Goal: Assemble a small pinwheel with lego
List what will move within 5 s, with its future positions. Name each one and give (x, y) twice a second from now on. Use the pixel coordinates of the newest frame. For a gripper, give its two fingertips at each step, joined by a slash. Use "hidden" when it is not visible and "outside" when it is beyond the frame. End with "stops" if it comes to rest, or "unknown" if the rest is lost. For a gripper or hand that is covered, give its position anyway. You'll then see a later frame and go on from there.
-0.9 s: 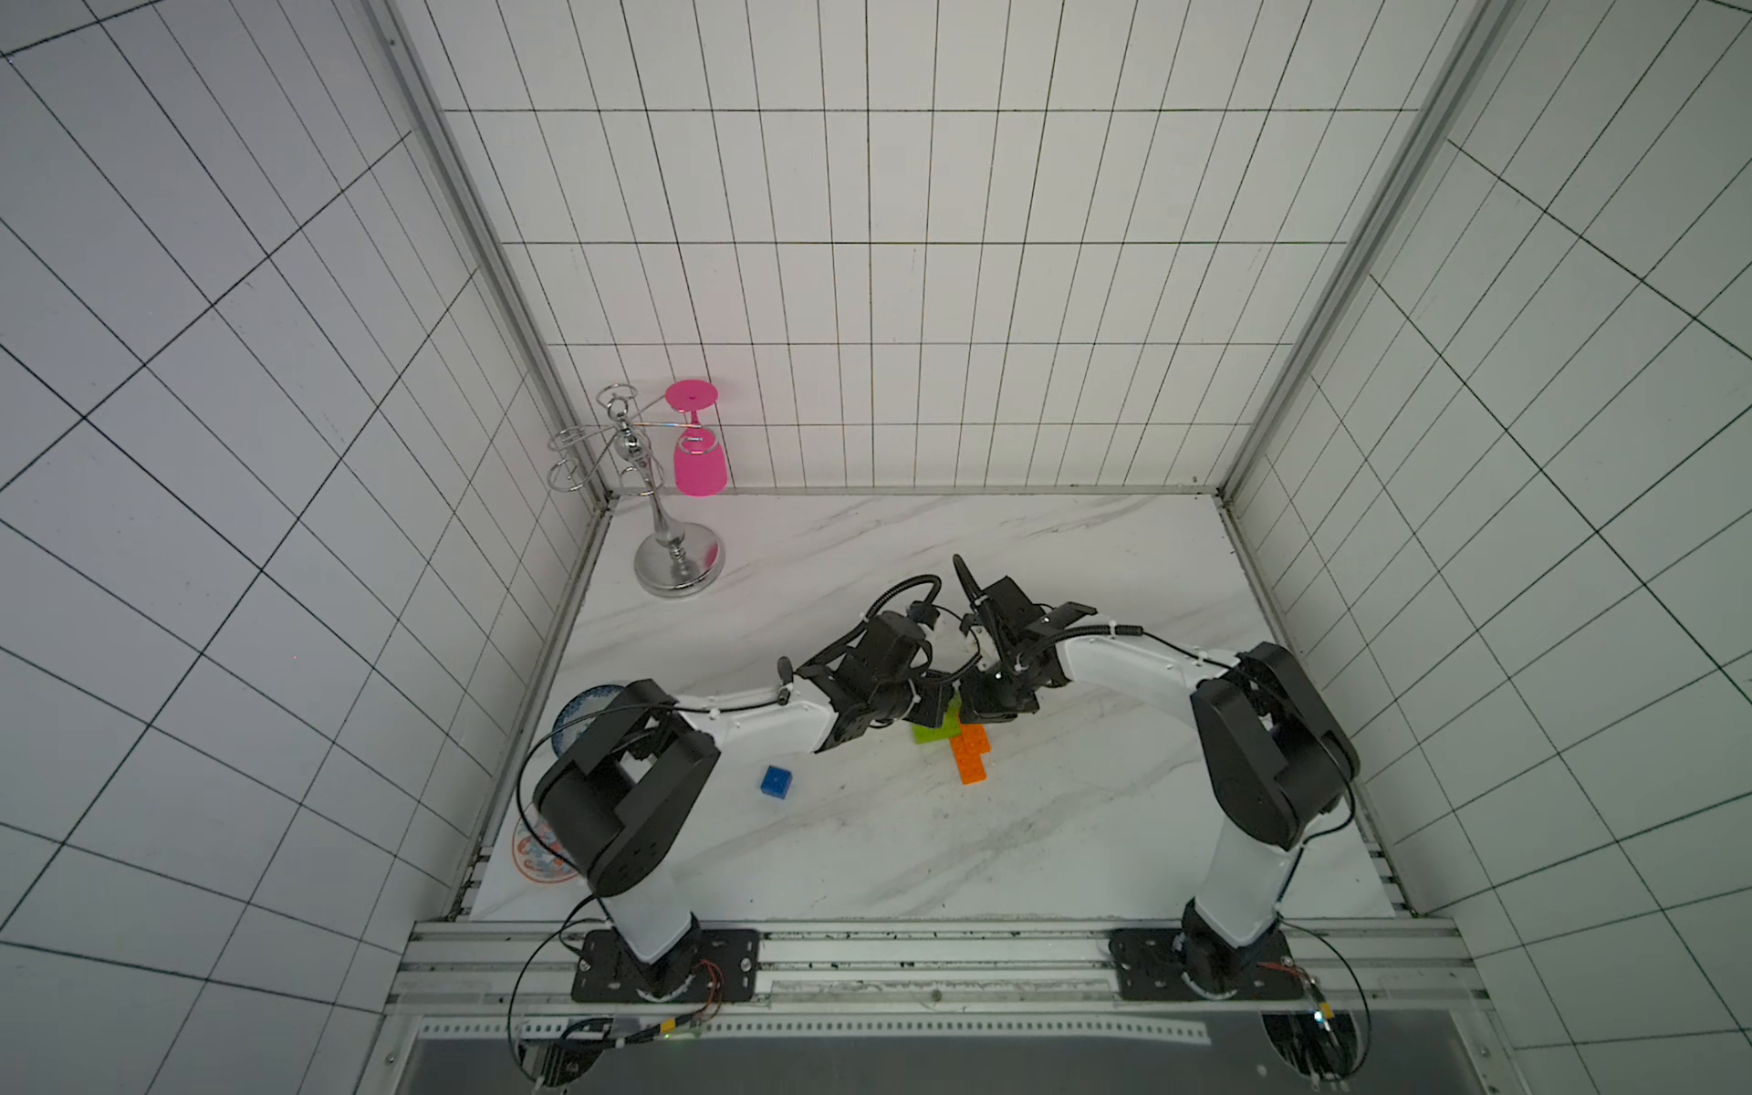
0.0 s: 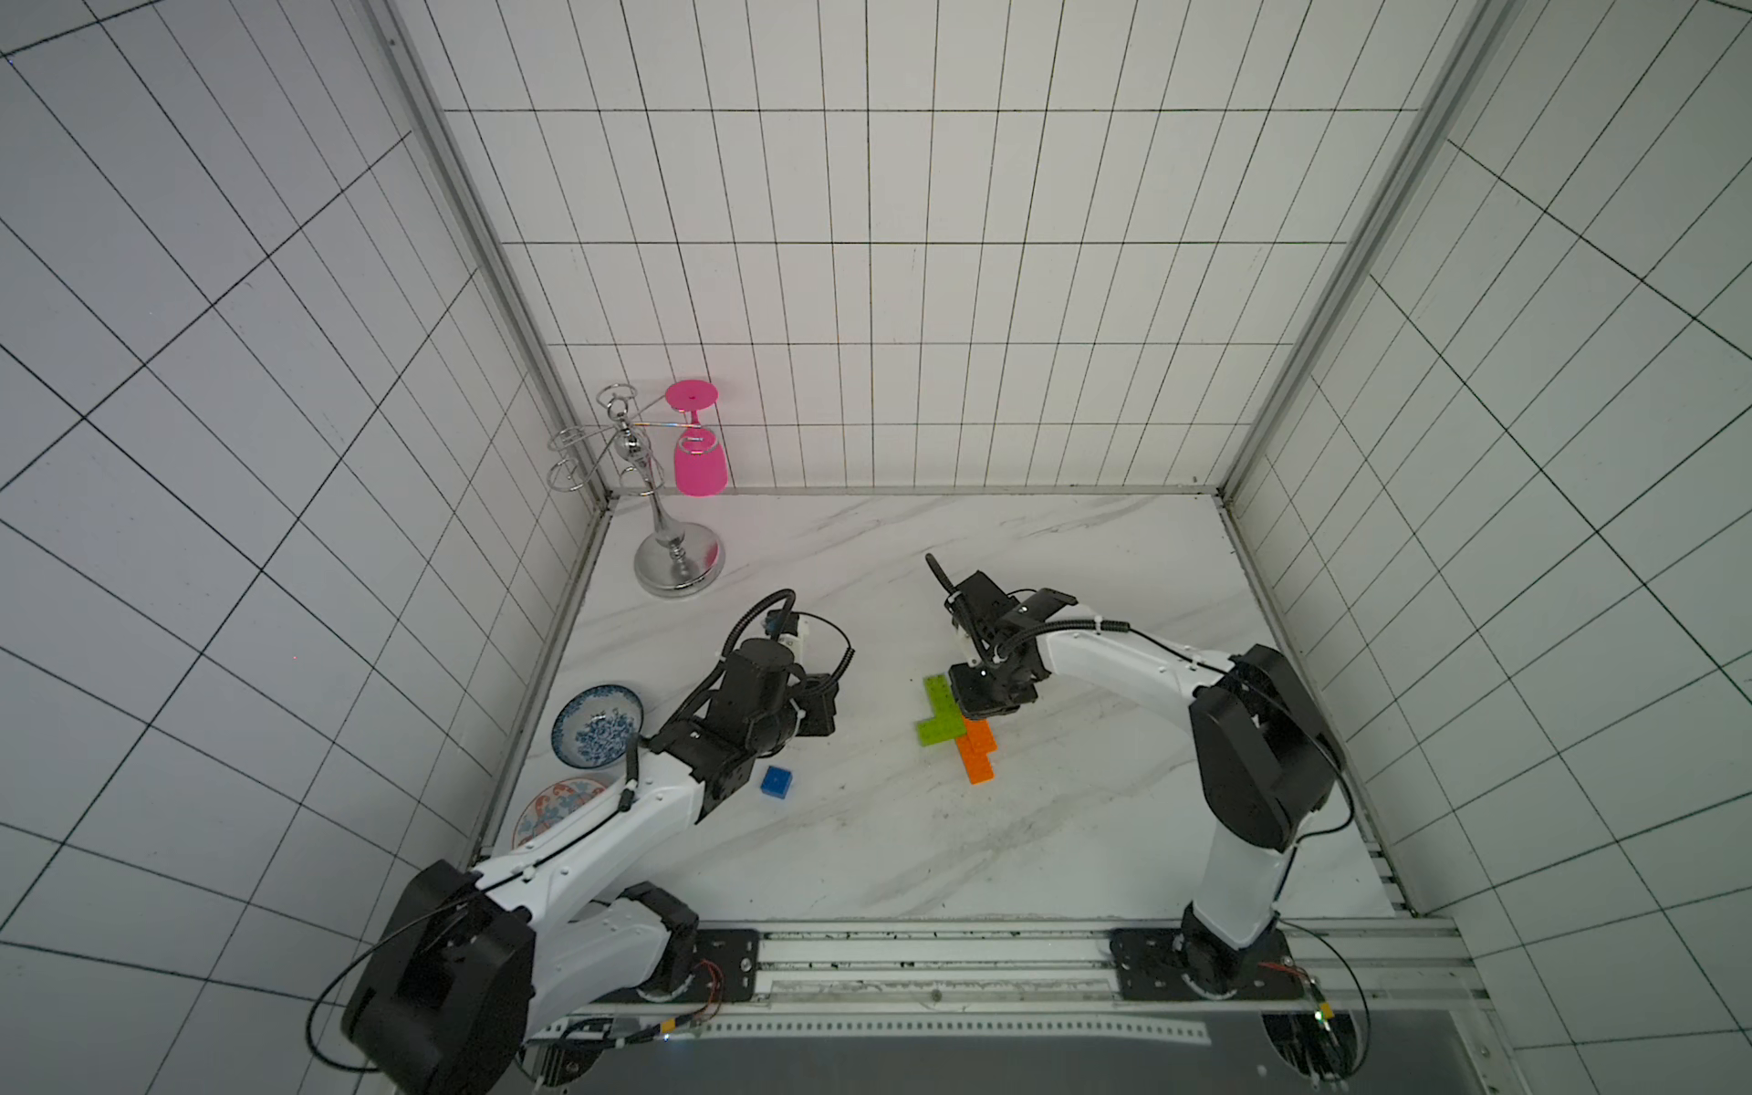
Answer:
robot's left gripper: (835, 686)/(836, 686) (730, 700)/(731, 699) (662, 717)/(664, 713) (648, 726)/(650, 721) (650, 724)/(652, 719) (776, 698)/(781, 695) (900, 726)/(906, 726) (904, 715)/(910, 715) stops
robot's right gripper: (960, 711)/(971, 709) (849, 728)/(860, 721) (764, 781)/(784, 745) (754, 788)/(771, 750) (767, 780)/(776, 761) (875, 705)/(890, 693) (954, 700)/(972, 695) (954, 708)/(972, 704) stops

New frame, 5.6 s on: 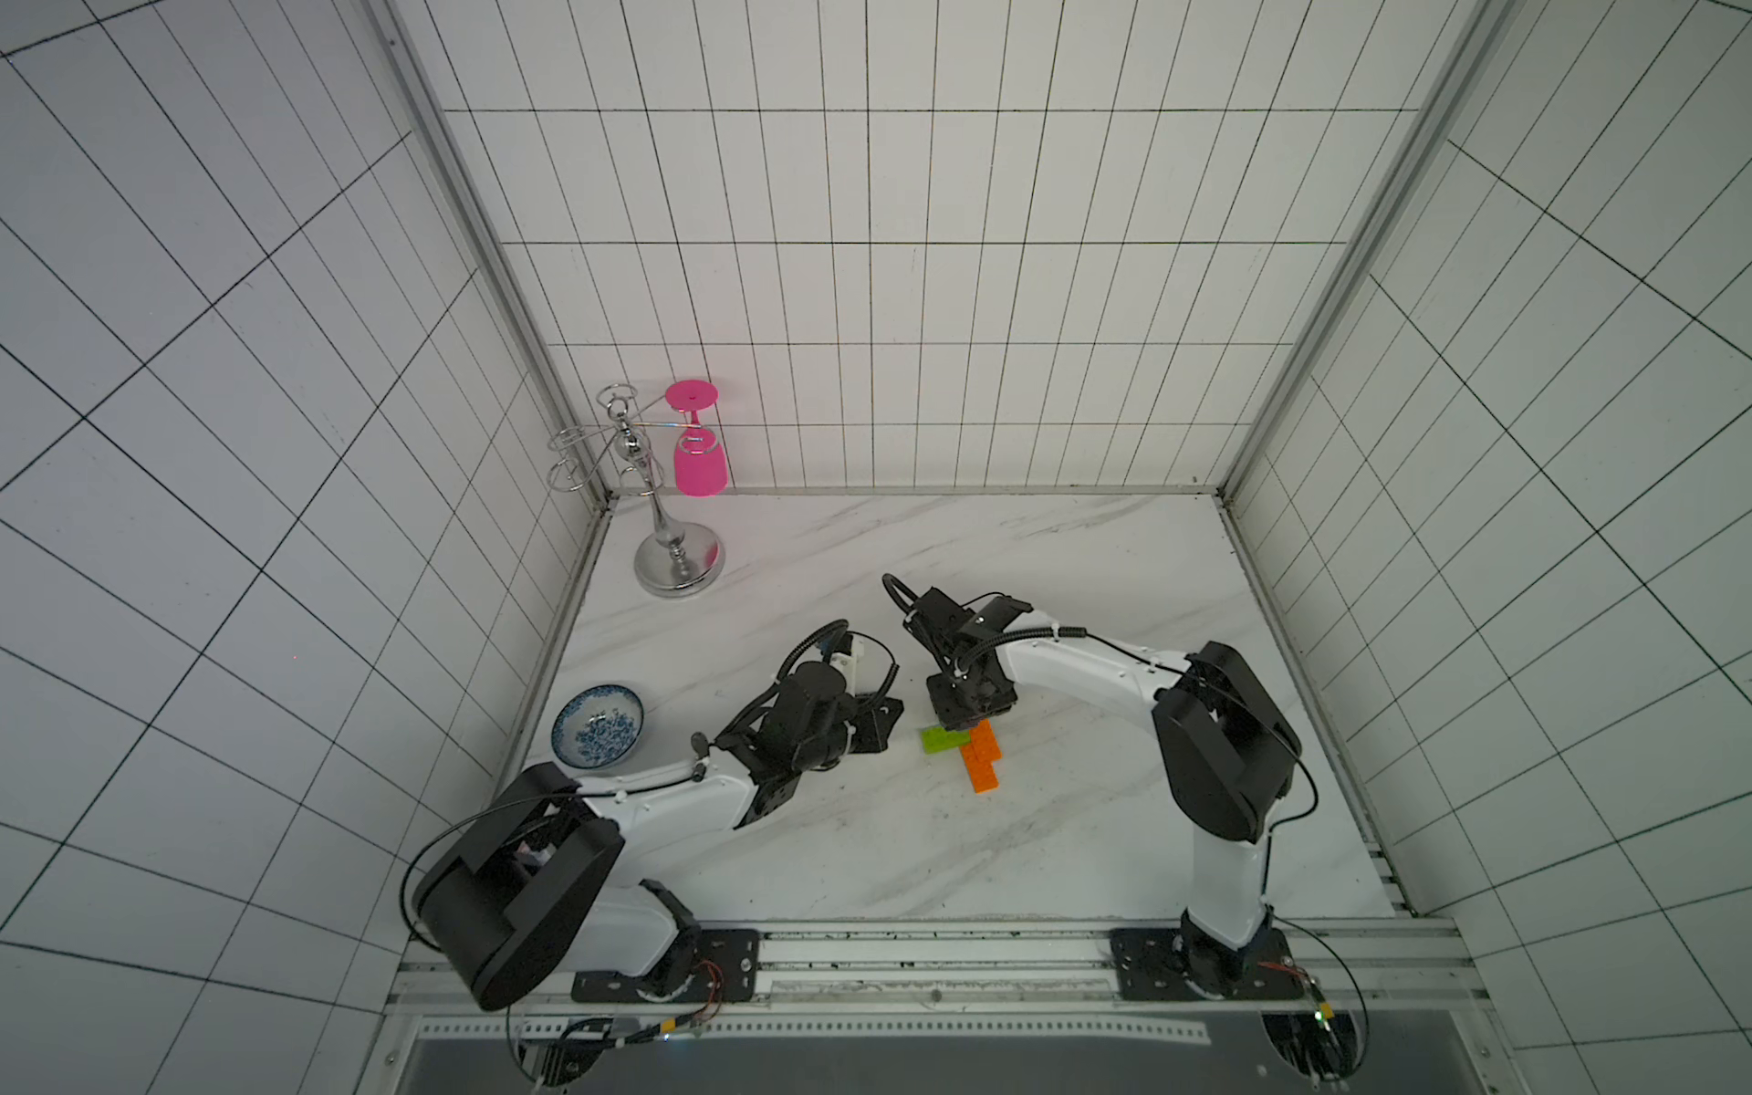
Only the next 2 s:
robot's left gripper: (896, 706)/(901, 706) (781, 649)/(837, 640) (676, 655)/(748, 645) (680, 639)/(748, 639) (671, 621)/(738, 613)
robot's right gripper: (944, 716)/(973, 707) (997, 642)/(1062, 637) (1115, 634)/(1189, 640) (1139, 637)/(1206, 649) (1134, 641)/(1198, 653)

